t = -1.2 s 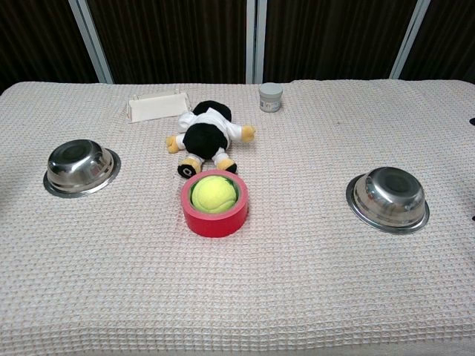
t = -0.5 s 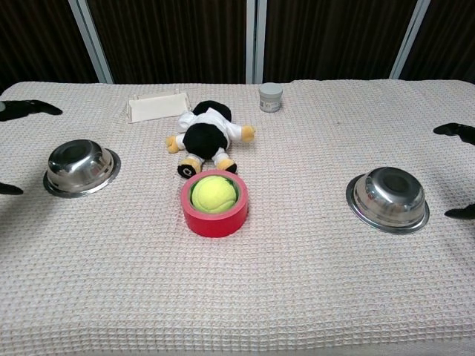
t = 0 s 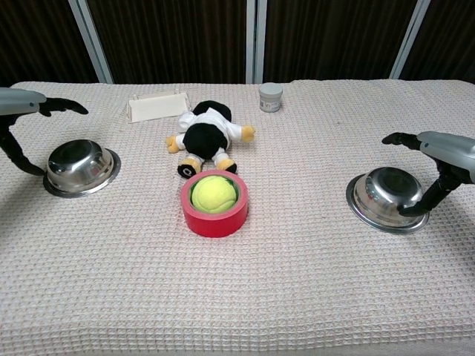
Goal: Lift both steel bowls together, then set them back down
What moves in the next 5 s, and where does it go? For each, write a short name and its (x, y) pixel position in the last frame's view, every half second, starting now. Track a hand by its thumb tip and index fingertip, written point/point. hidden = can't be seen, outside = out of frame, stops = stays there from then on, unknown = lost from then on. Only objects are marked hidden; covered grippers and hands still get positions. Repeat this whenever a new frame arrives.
steel bowl: (82, 168) (82, 168) (81, 169) (78, 131) (80, 58) (123, 15) (185, 25) (176, 19) (120, 31) (44, 114) (50, 155)
steel bowl: (388, 200) (387, 199) (385, 195) (386, 166) (380, 95) (317, 23) (222, 26) (213, 20) (282, 35) (400, 151) (410, 193)
left robot hand: (43, 174)/(88, 113) (53, 183)/(95, 127) (65, 186)/(101, 139) (68, 151)/(93, 103) (65, 79)/(78, 34) (109, 18)/(108, 2) (194, 9)/(174, 3) (186, 3)/(167, 2) (125, 41)/(105, 1) (37, 134)/(60, 83) (42, 173)/(73, 129)
right robot hand: (401, 213)/(382, 142) (392, 221)/(374, 155) (387, 220)/(370, 161) (385, 193)/(373, 133) (373, 114)/(379, 65) (300, 21)/(329, 3) (210, 16)/(236, 5) (201, 5)/(227, 2) (266, 45)/(294, 6) (394, 185)/(393, 111) (410, 225)/(399, 153)

